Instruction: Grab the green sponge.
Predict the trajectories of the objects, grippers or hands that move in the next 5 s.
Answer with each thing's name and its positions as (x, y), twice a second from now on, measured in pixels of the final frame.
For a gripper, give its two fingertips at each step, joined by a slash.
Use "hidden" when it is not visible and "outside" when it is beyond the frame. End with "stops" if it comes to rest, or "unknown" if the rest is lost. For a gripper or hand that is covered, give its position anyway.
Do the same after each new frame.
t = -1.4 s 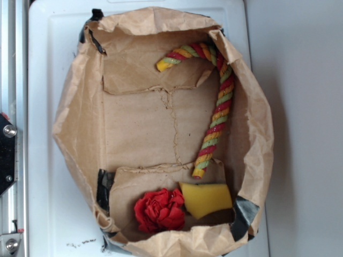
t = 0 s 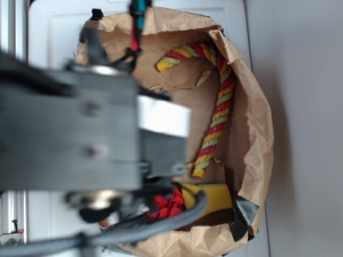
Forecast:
robot's right gripper: (117, 108)/(140, 174) (160, 100)/(187, 153) (173, 101)/(198, 149) (195, 133)/(216, 181) (201, 157)/(220, 206) (205, 175)/(224, 226) (211, 176)/(229, 229) (210, 176)/(229, 228) (221, 185)/(237, 237) (226, 186)/(243, 236) (224, 184)/(241, 232)

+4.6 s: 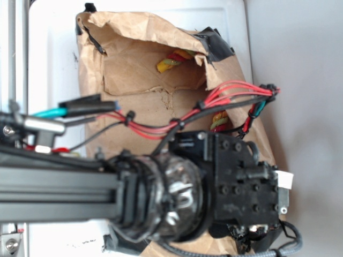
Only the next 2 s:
robot's right gripper: (226, 185)/(244, 235) (224, 183)/(241, 230) (225, 186)/(237, 216) (220, 176)/(233, 201) (212, 146)/(225, 171)

